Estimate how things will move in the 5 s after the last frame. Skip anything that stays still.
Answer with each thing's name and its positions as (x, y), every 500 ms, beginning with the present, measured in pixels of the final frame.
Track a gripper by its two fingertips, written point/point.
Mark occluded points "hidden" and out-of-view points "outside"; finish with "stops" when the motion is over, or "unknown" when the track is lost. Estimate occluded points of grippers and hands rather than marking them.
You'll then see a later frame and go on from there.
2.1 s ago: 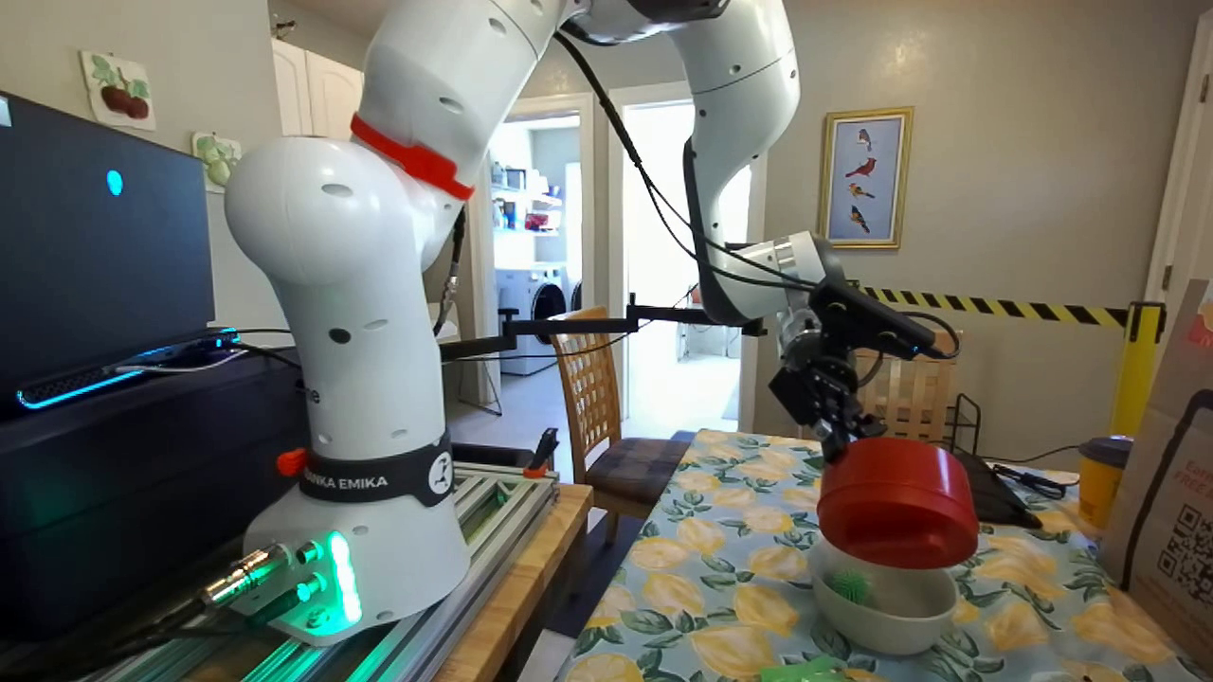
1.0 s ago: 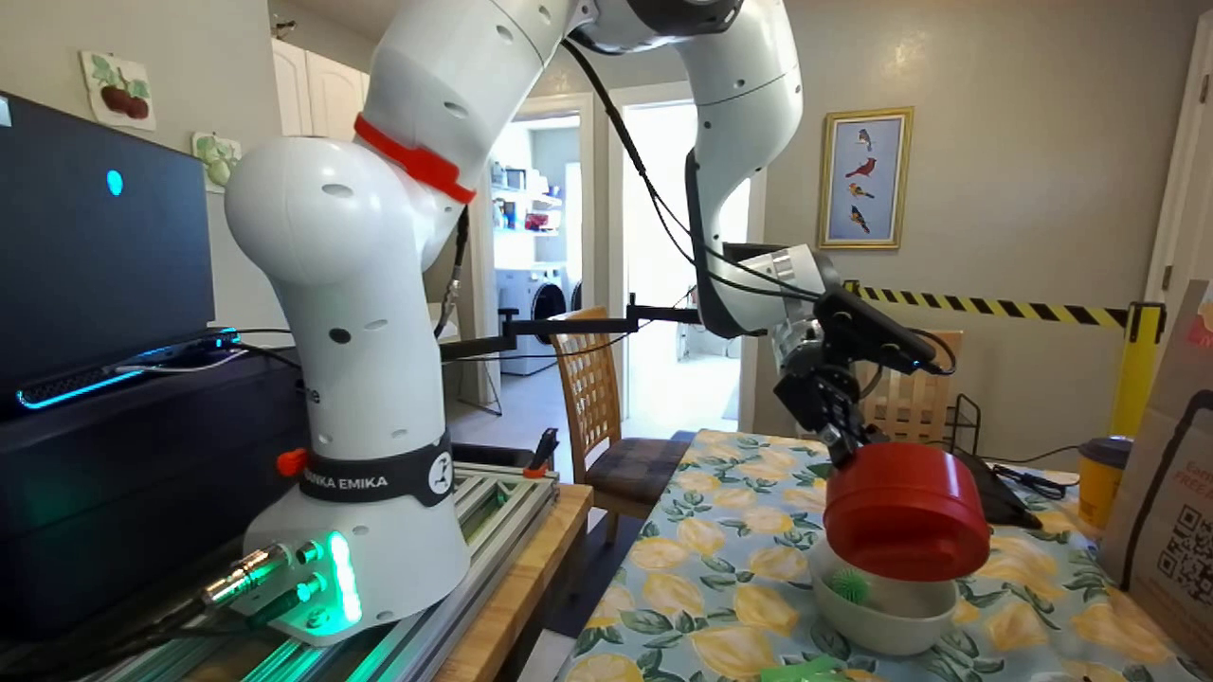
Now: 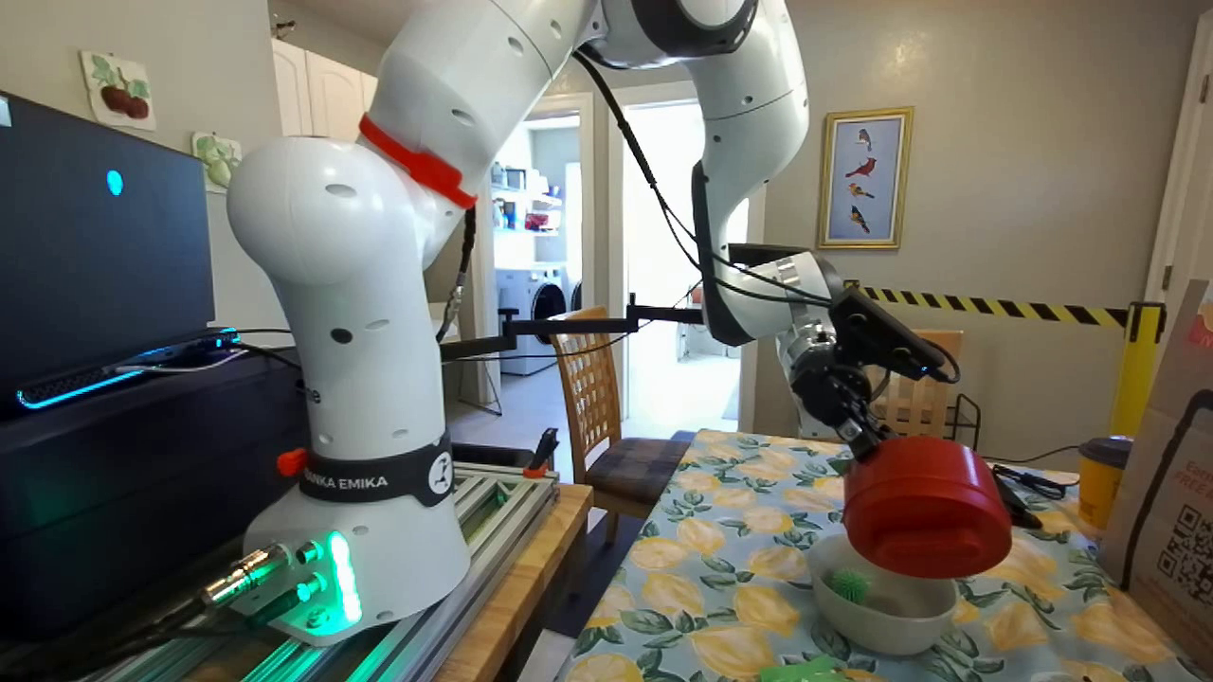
red bowl: (927, 506) (923, 495) (919, 492) (914, 490) (915, 487) (923, 482) (930, 478) (931, 477) stops
gripper: (878, 456)/(875, 454) (876, 444)/(874, 442) (873, 442)/(871, 440) (870, 433)/(868, 431) (878, 423)/(876, 421) (888, 417)/(886, 415) (890, 414)/(889, 411) stops

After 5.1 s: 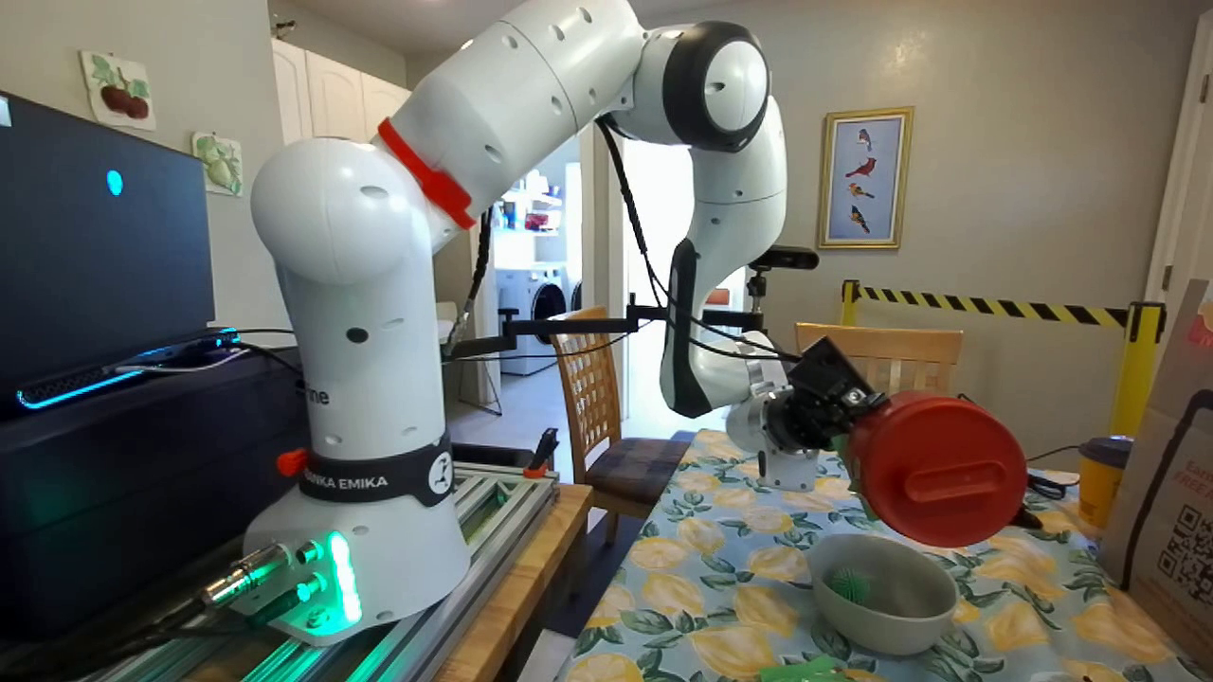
red bowl: (936, 470) (935, 470) (942, 472) (940, 466) (938, 461) (944, 455) (948, 453) (957, 457) (947, 495) (913, 561) (880, 626)
green packet: (877, 474) (876, 474) (879, 477) (876, 477) (872, 474) (885, 542) (896, 595) stops
gripper: (886, 406)/(885, 403) (885, 407)/(882, 404) (890, 406)/(887, 403) (889, 402)/(887, 400) (885, 400)/(883, 397) (895, 391)/(893, 389) (895, 392)/(893, 389) (897, 394)/(895, 391) (900, 414)/(897, 411) (877, 494)/(875, 491) (820, 569)/(816, 567)

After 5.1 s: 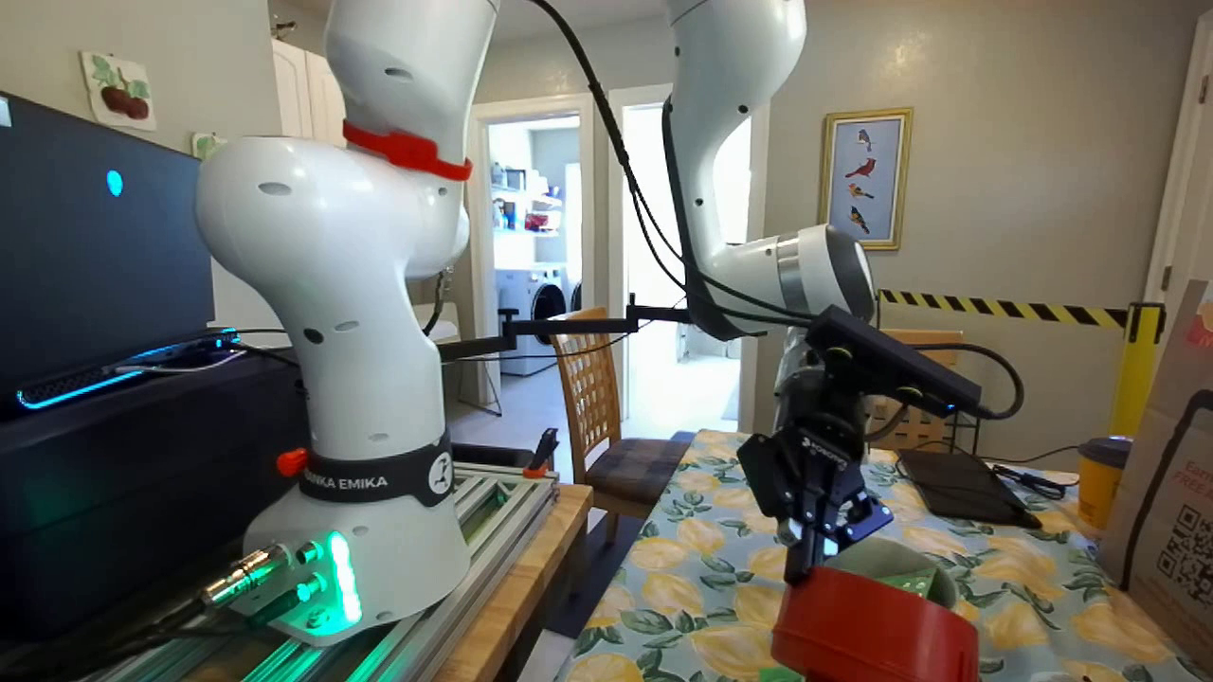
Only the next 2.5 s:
red bowl: (876, 635) (868, 655) (860, 675) (866, 680) hidden hidden
gripper: (813, 581)/(810, 579) (776, 660)/(771, 658) outside outside outside outside

